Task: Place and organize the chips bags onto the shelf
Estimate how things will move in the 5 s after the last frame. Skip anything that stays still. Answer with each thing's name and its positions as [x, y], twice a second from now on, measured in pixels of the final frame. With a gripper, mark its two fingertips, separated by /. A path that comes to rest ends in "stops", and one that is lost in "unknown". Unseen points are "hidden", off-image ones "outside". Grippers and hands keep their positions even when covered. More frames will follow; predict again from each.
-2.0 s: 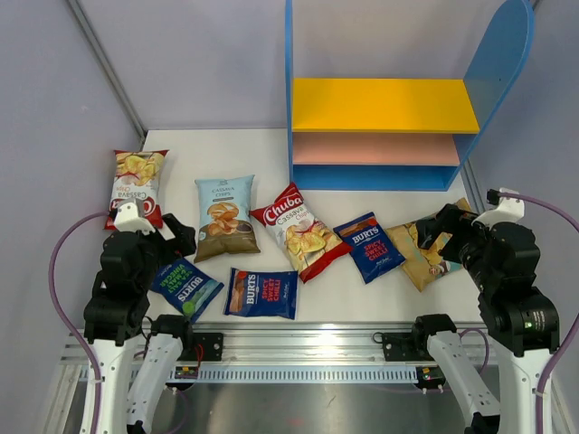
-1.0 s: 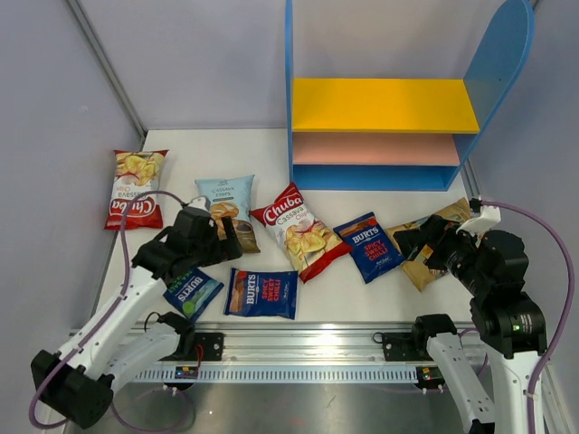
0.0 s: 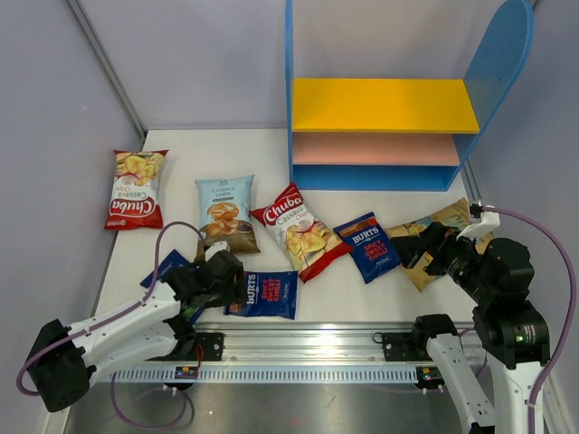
blue Burts spicy sweet chilli bag: [261, 293] [268, 288] [282, 274] [295, 258] [307, 253] [314, 254] [325, 234] [359, 174] [404, 125] [426, 115] [439, 110]
robot's left gripper: [223, 300]/[246, 296] [236, 298]/[236, 298] [249, 280]/[250, 280] [259, 268]/[259, 268] [273, 258]/[273, 258] [277, 259]/[278, 259] [235, 242]/[256, 241] [184, 248]/[214, 247] [182, 251]/[213, 251] [179, 252]/[209, 252] [178, 253]/[208, 253]
robot's right gripper: [392, 238]/[420, 240] [390, 237]/[417, 238] [366, 241]/[380, 247] [356, 249]/[359, 261] [331, 261]/[334, 267] [321, 257]/[322, 258] [323, 249]/[323, 249] [353, 181]/[354, 182] [419, 95]/[419, 95] [430, 107]/[431, 108] [441, 120]/[442, 122]

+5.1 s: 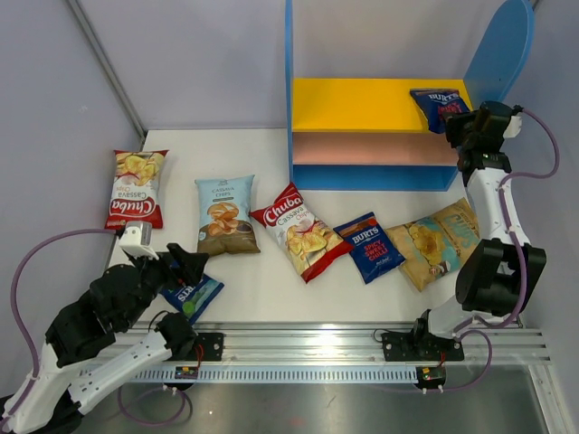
blue Burts spicy sweet chilli bag: [369, 247] [369, 247] [369, 247] [369, 247] [369, 247] [369, 247] [369, 247] [370, 250] [373, 248] [370, 219] [353, 211]
robot's left gripper: [177, 253]/[206, 253] [176, 253]/[206, 253] [177, 253]/[206, 253] [181, 251]/[215, 251] [267, 251]/[298, 254] [335, 267]/[364, 259] [351, 269]/[372, 258] [359, 262]/[366, 259] [372, 258]/[372, 258] [366, 226]/[366, 226] [352, 220]/[352, 220]
robot's right gripper: [445, 115]/[446, 117] [446, 106]/[446, 112] [448, 101]/[450, 123] [457, 114]/[463, 147] [427, 174]/[442, 199] [434, 210]/[450, 231] [422, 220]/[438, 240] [425, 220]/[443, 239] [424, 221]/[442, 240] [413, 222]/[430, 240] [381, 210]/[390, 225]

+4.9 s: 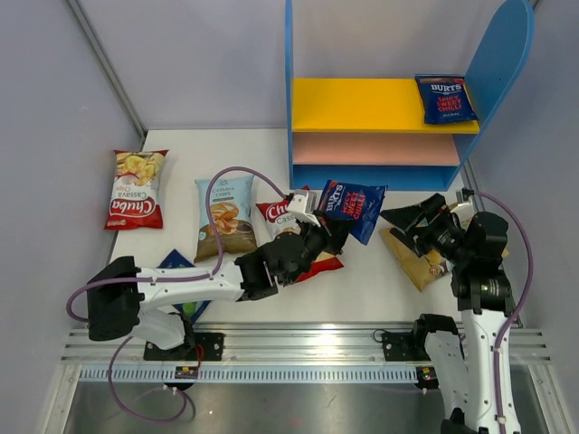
blue Burts spicy sweet chilli bag: [351, 210] [364, 216] [373, 216] [377, 172] [384, 103] [376, 104] [375, 106] [377, 103] [388, 101] stops
robot's left gripper: [352, 219]/[352, 219] [363, 224]/[363, 224] [361, 229]/[372, 234] [278, 235]/[312, 239] [199, 245]/[235, 253] [191, 240]/[228, 246] [191, 240]/[228, 246] [189, 240]/[226, 246] [186, 240]/[223, 244] [177, 239]/[214, 239] [133, 246]/[167, 227]
robot's right gripper: [382, 213]/[391, 229] [372, 210]/[380, 221] [372, 214]/[373, 215] [376, 185]/[377, 185] [387, 88]/[388, 90] [374, 101]/[379, 115] [383, 119]/[385, 126] [385, 121]/[386, 125] [399, 119]/[399, 122] [402, 111]/[403, 134] [387, 140]/[400, 164]

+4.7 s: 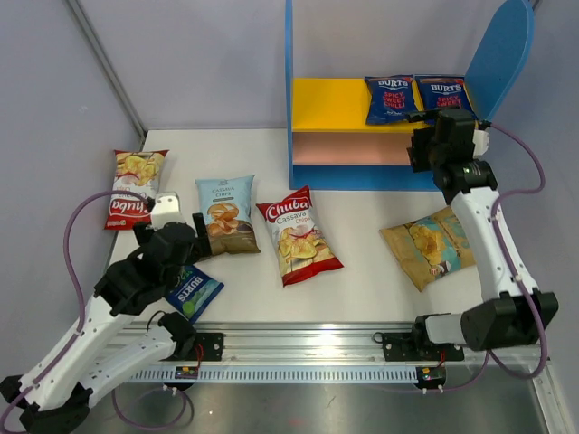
blue and green Burts sea salt and vinegar bag: [184, 286] [184, 286] [184, 286] [183, 281] [182, 274] [174, 249] [184, 220] [210, 213] [238, 219] [261, 236] [269, 250]
robot's left gripper: [163, 239]/[201, 233] [125, 258]/[154, 235] [150, 305]/[167, 276] [168, 302]/[181, 273] [178, 276]/[179, 275] [155, 251]/[156, 251] [180, 214]/[180, 214] [200, 207]/[200, 207] [225, 215]/[228, 210] [242, 211]/[254, 216] [267, 237]/[265, 246]
robot's right gripper: [408, 114]/[411, 147] [370, 172]/[389, 187] [362, 194]/[382, 202] [362, 195]/[381, 200] [359, 196]/[377, 202] [330, 213]/[338, 222] [273, 244]/[280, 244] [228, 239]/[238, 230] [229, 236]/[232, 233] [255, 259]/[256, 254] [269, 279]/[268, 273]

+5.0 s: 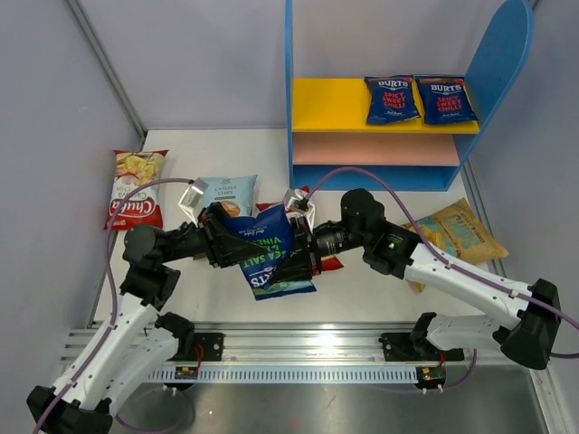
blue and green Burts sea salt and vinegar bag: [269, 251] [259, 229] [257, 216] [260, 214] [275, 210] [338, 158] [349, 113] [329, 95] [319, 96] stops
robot's left gripper: [266, 238]/[265, 246] [258, 226]/[258, 228] [248, 206]/[247, 206] [246, 205]/[246, 205] [251, 209]/[243, 201] [197, 204]/[223, 197] [174, 240]/[207, 245] [163, 242]/[197, 242] [161, 243]/[194, 243] [158, 244]/[191, 244] [156, 244]/[190, 243]
robot's right gripper: [269, 278]/[269, 272] [290, 267]/[293, 245] [289, 249]/[291, 234] [276, 231]/[277, 218] [280, 225]/[281, 222] [351, 174]/[352, 174] [353, 113]/[355, 117] [330, 91]/[332, 96] [317, 97]/[322, 110] [321, 99]/[328, 120] [330, 117]/[333, 127]

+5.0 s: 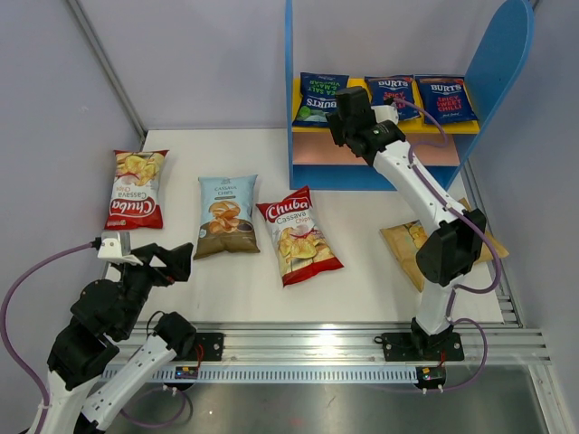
red and white Chuba cassava chips bag: [298, 237] [298, 237] [298, 237] [298, 237] [298, 237] [304, 236] [299, 238] [304, 237] [312, 236] [321, 233] [331, 230]
robot's left gripper: [156, 244]/[189, 243] [155, 244]/[188, 242] [190, 239]/[224, 237] [251, 246]/[278, 241] [271, 255]/[294, 245] [289, 253]/[302, 243] [292, 251]/[297, 247] [297, 250]/[300, 247] [308, 248]/[309, 246] [321, 250]/[323, 249] [310, 253]/[322, 246]
robot's right gripper: [330, 117]/[333, 127] [329, 104]/[338, 129] [341, 126]/[359, 151] [341, 227]/[359, 230] [365, 272]/[375, 266] [355, 275]/[365, 273] [347, 275]/[358, 279] [339, 273]/[347, 283] [339, 260]/[344, 266] [338, 255]/[341, 258] [343, 250]/[345, 251]

